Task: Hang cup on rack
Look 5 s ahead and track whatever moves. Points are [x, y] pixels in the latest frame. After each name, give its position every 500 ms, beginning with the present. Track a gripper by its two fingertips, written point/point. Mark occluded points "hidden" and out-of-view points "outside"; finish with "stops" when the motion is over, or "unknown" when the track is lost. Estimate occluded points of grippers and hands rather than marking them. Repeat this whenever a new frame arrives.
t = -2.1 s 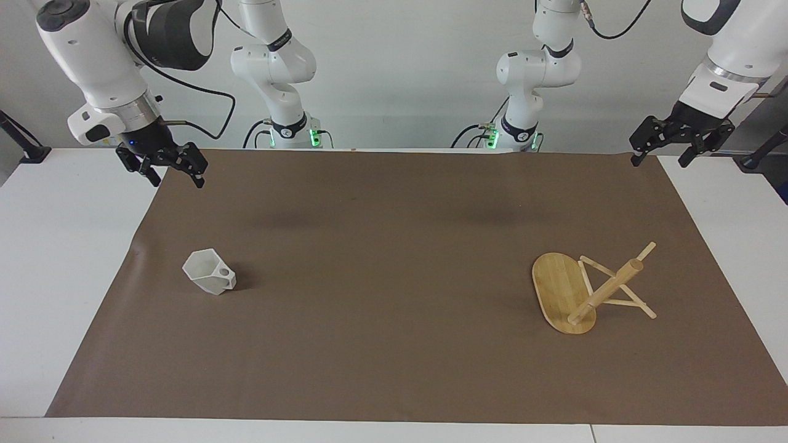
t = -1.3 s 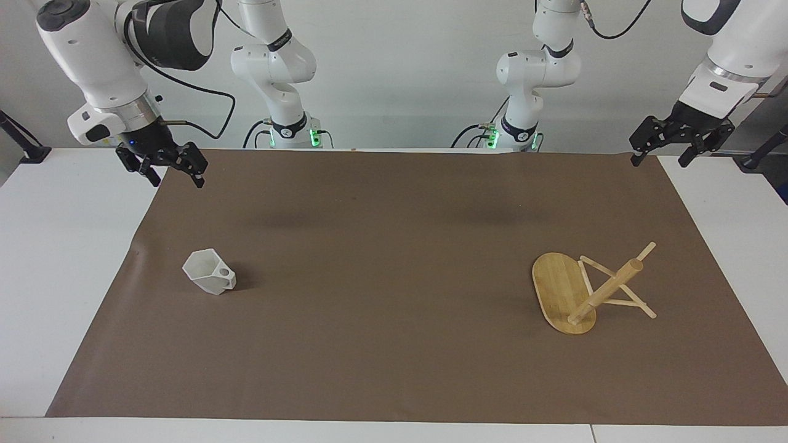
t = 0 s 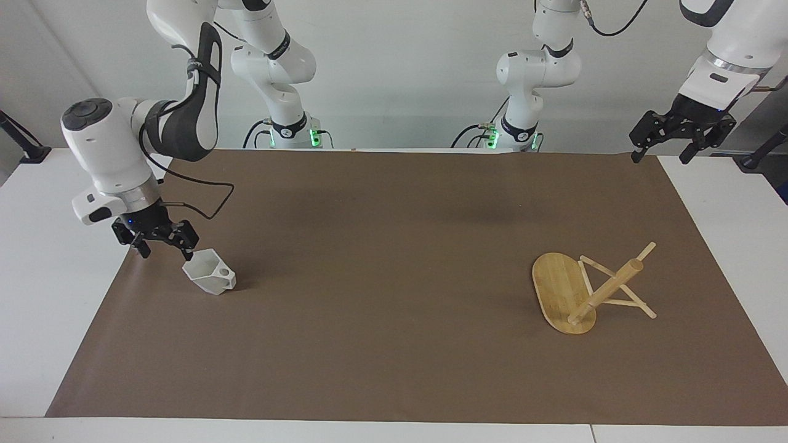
white hexagonal cup: [209, 272] [209, 272] [209, 272] [209, 272] [209, 272] [209, 272] [209, 276] [210, 276] [220, 274] [247, 270] [289, 261]
robot's left gripper: [637, 159]/[683, 159] [620, 157]/[667, 159] [631, 154]/[677, 155] [631, 149]/[676, 150] [626, 147]/[672, 148] [627, 142]/[674, 143] [628, 142]/[675, 143] [627, 141]/[675, 143] [624, 140]/[671, 141] [621, 142]/[667, 144] [616, 142]/[661, 146]
robot's right gripper: [148, 253]/[188, 255] [162, 266]/[200, 268] [164, 268]/[202, 268] [165, 268]/[202, 268] [174, 272]/[197, 272] [180, 273]/[195, 274] [187, 274]/[191, 274] [188, 274]/[192, 274] [196, 273]/[201, 273] [220, 272]/[224, 271] [272, 266]/[276, 264]

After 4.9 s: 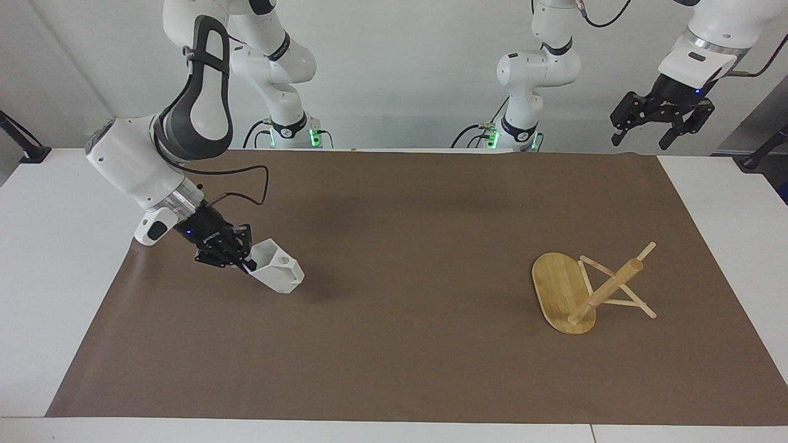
white hexagonal cup: [273, 266] [344, 246] [387, 227] [405, 216] [439, 199] [468, 183] [473, 185] stops
robot's left gripper: [617, 142]/[662, 145] [601, 144]/[644, 155] [595, 154]/[636, 178] [575, 158]/[605, 189] [563, 185]/[582, 218] [537, 204]/[549, 240] [509, 196]/[518, 232] [494, 186]/[503, 221] [480, 181]/[489, 217] [478, 179]/[488, 215] [475, 183]/[483, 214]
robot's right gripper: [258, 269]/[261, 267] [319, 255]/[323, 252] [363, 239]/[366, 236] [393, 222]/[396, 219] [434, 204]/[437, 201] [445, 197]/[447, 194] [449, 197]/[452, 194] stops

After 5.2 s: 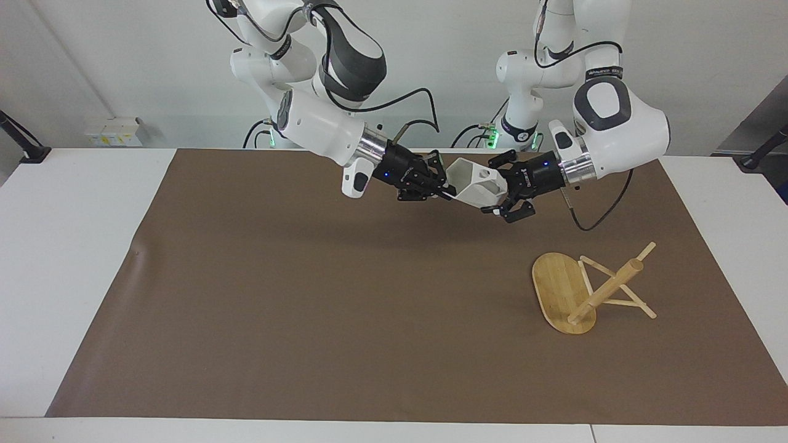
white hexagonal cup: [477, 183] [477, 183] [477, 184] [479, 191] [489, 207] [513, 224] [537, 240] [543, 249] [541, 255] [557, 265] [569, 271]
robot's left gripper: [473, 185]/[480, 212] [473, 184]/[480, 212] [473, 185]/[481, 212] [474, 186]/[481, 213] [484, 205]/[496, 231] [511, 221]/[529, 245] [531, 237]/[555, 258] [534, 246]/[561, 265] [534, 253]/[563, 269] [548, 259]/[579, 273] [554, 265]/[586, 276]
robot's right gripper: [451, 196]/[454, 193] [451, 196]/[454, 193] [448, 199]/[457, 190] [434, 204]/[461, 179] [417, 214]/[448, 188] [370, 228]/[407, 205] [310, 243]/[351, 224] [258, 232]/[298, 217] [222, 222]/[261, 207] [186, 207]/[225, 196] [162, 200]/[204, 194]

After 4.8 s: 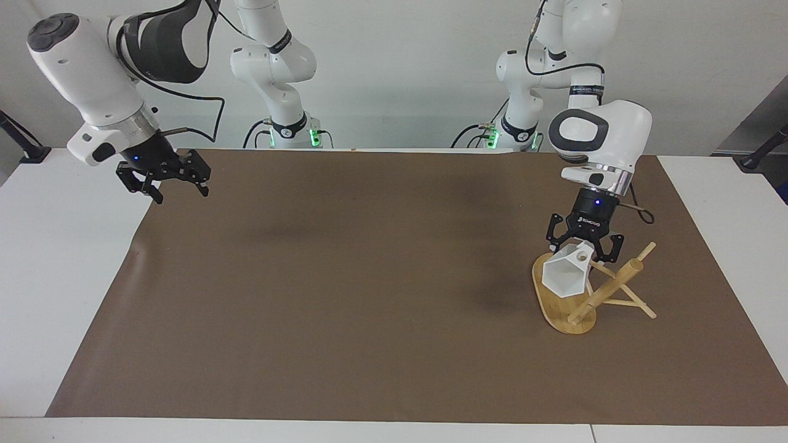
white hexagonal cup: [568, 271] [571, 272] [576, 273] [582, 274] [578, 274] [580, 275] [586, 275] [589, 283] [589, 290] [583, 291] [580, 291]
robot's right gripper: [163, 201]/[205, 194] [161, 196]/[205, 193] [161, 192]/[205, 190] [175, 186]/[219, 182] [176, 185]/[219, 181] [176, 184]/[219, 181] [175, 187]/[218, 184] [163, 188]/[208, 186] [162, 176]/[208, 174] [162, 166]/[206, 166] [152, 161]/[195, 163]

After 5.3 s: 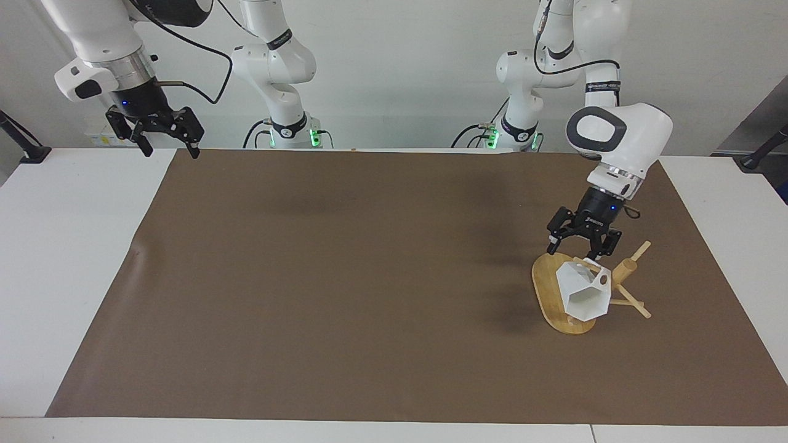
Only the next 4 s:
robot's left gripper: [553, 254]/[586, 266] [581, 247]/[617, 261] [604, 217]/[646, 227] [602, 179]/[646, 186] [592, 161]/[637, 168] [597, 163]/[644, 169] [600, 162]/[646, 168] [613, 162]/[659, 167] [618, 162]/[664, 166]

